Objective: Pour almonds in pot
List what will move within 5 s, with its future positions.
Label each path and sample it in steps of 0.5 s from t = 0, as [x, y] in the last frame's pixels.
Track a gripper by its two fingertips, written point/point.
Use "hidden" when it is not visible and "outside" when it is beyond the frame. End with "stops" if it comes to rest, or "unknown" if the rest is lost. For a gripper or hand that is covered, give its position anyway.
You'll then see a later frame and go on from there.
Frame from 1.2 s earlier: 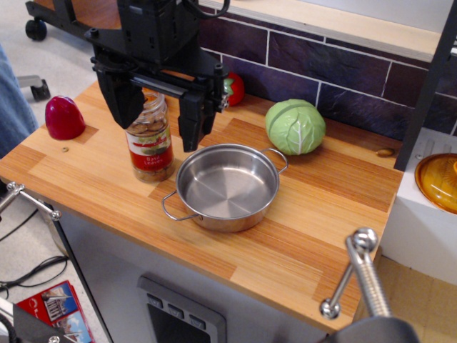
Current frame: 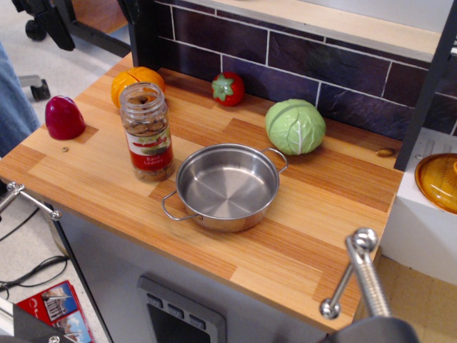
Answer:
glass jar of almonds with red label: [149, 134] [149, 134] [149, 134] [151, 136] [155, 140] [159, 144] [166, 147] [167, 132] [176, 108] [208, 101] [231, 100]
steel pot with two handles: [227, 187] [227, 187] [227, 187] [227, 187] [227, 187] [229, 188] [236, 190] [239, 191] stops
black two-finger gripper: [68, 49]/[134, 22] [60, 69]/[119, 48] [59, 78]/[113, 61] [84, 95]/[136, 78] [108, 128]/[162, 109] [129, 155]/[184, 136] [139, 162]/[192, 143] [143, 149]/[194, 130] [156, 128]/[201, 104] [185, 125]/[227, 98] [201, 123]/[243, 95]

